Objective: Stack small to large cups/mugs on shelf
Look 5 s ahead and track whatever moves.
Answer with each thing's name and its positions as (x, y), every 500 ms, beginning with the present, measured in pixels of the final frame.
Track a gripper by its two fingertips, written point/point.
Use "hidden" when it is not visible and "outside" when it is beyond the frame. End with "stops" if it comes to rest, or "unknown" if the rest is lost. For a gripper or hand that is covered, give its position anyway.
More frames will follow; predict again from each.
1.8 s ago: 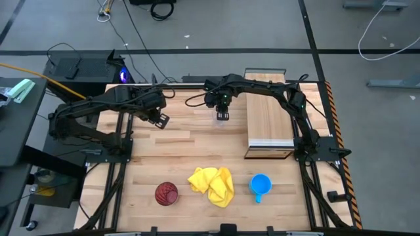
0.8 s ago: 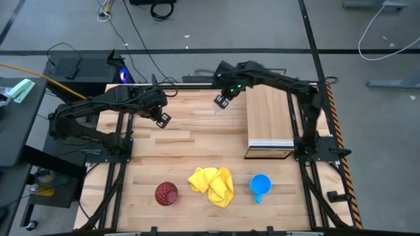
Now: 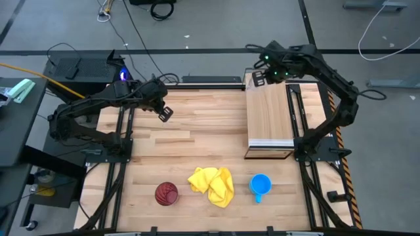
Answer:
clear plastic cup: (253, 83) (264, 77) (266, 79) (267, 82) (267, 100) (267, 121) (266, 127) (266, 126) (266, 127) (269, 127) (270, 127)
robot's right gripper: (267, 80)/(267, 80) (275, 72)/(275, 72) (276, 72)/(276, 72) (278, 76)/(278, 76) (274, 89)/(274, 89) (280, 120)/(280, 120) (280, 125)/(280, 125) (280, 120)/(280, 120) (281, 124)/(281, 124) stops

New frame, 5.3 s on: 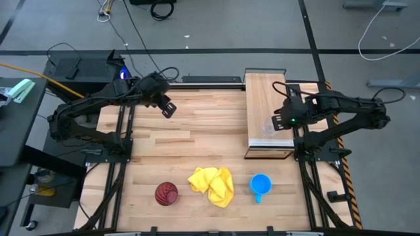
robot's left gripper: (170, 99)/(171, 99) (198, 112)/(199, 113) (241, 123)/(241, 124) (256, 133)/(257, 134) (258, 133)/(258, 134) (260, 134)/(261, 134) (259, 129)/(260, 129) (259, 133)/(260, 134) (244, 138)/(245, 138) (228, 131)/(228, 131) (220, 131)/(220, 132)
robot's right gripper: (281, 125)/(284, 124) (285, 119)/(288, 119) (293, 107)/(293, 107) (292, 111)/(293, 111) (284, 114)/(284, 114) (280, 116)/(280, 116) (279, 118)/(279, 118) (283, 117)/(283, 117) (291, 114)/(291, 114) (299, 125)/(299, 125) (295, 143)/(295, 143)

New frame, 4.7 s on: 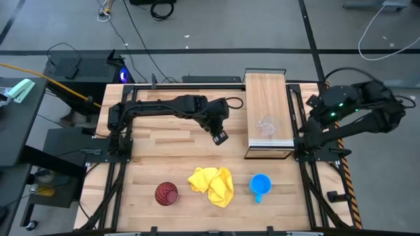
robot's left gripper: (222, 131)/(222, 132) (220, 131)/(220, 132) (221, 131)/(221, 131) (221, 131)/(221, 131) (219, 129)/(220, 130) (216, 129)/(216, 129) (204, 132)/(204, 132) stops
robot's right gripper: (298, 133)/(298, 133) (282, 139)/(282, 139) (259, 141)/(258, 141) (265, 163)/(265, 163) (282, 171)/(282, 171) (271, 177)/(273, 175) (267, 179)/(270, 176) (266, 178)/(268, 176) (264, 177)/(265, 174) (265, 179)/(266, 178) (265, 178)/(266, 177)

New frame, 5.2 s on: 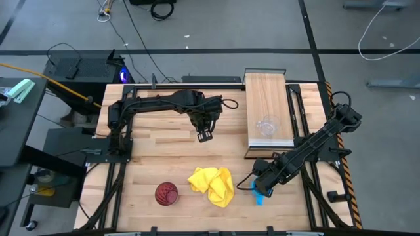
blue mug: (261, 188) (265, 183) (265, 178) (264, 152) (267, 111) (269, 80) (273, 90) (273, 99) (270, 102) stops
robot's left gripper: (205, 128)/(205, 128) (206, 124)/(206, 124) (208, 122)/(208, 123) (208, 122)/(208, 122) (203, 117)/(203, 118) (203, 112)/(203, 112) (203, 112)/(203, 112) (206, 110)/(206, 111) stops
robot's right gripper: (265, 178)/(265, 178) (268, 178)/(269, 178) (277, 171)/(277, 171) (264, 151)/(264, 151) (263, 103)/(263, 103) (282, 78)/(282, 78) (285, 90)/(285, 90) (286, 98)/(286, 98) (283, 100)/(283, 100) stops

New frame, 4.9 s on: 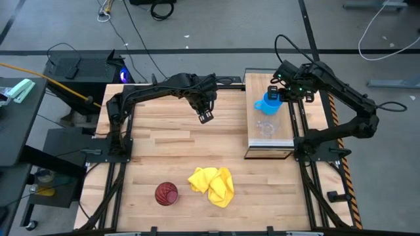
robot's left gripper: (206, 110)/(206, 111) (209, 109)/(209, 110) (238, 106)/(238, 107) (252, 108)/(252, 108) (253, 108)/(253, 109) (252, 103)/(253, 103) (253, 105)/(253, 105) (254, 108)/(254, 108) (253, 104)/(253, 105) (250, 108)/(250, 108) (248, 106)/(248, 107)
robot's right gripper: (280, 101)/(283, 101) (285, 100)/(287, 100) (294, 94)/(294, 94) (290, 90)/(290, 90) (289, 90)/(289, 90) (288, 91)/(288, 91) (286, 99)/(286, 99) (283, 101)/(284, 101) (282, 105)/(282, 105) (282, 105)/(282, 105) (288, 101)/(288, 101)

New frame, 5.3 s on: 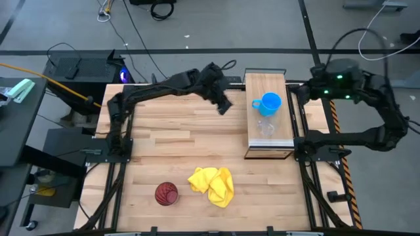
dark red tumbler: (167, 194) (167, 194) (167, 194) (167, 194) (167, 194) (167, 191) (178, 179) (190, 167) (201, 158) (213, 162) (225, 166)
robot's left gripper: (234, 105)/(234, 105) (176, 119)/(176, 120) (154, 151)/(155, 151) (151, 175)/(154, 176) (160, 183)/(164, 185) (160, 182)/(164, 184) (167, 178)/(168, 178) (177, 161)/(177, 162) (194, 148)/(194, 148) (210, 154)/(210, 154) (223, 157)/(223, 157)
robot's right gripper: (289, 90)/(289, 90) (283, 101)/(283, 101) (282, 122)/(282, 122) (286, 122)/(286, 122) (285, 121)/(285, 121) (285, 121)/(285, 121) (285, 121)/(285, 121) (286, 122)/(286, 122) (295, 126)/(295, 126) (303, 133)/(303, 133) (302, 149)/(302, 149)

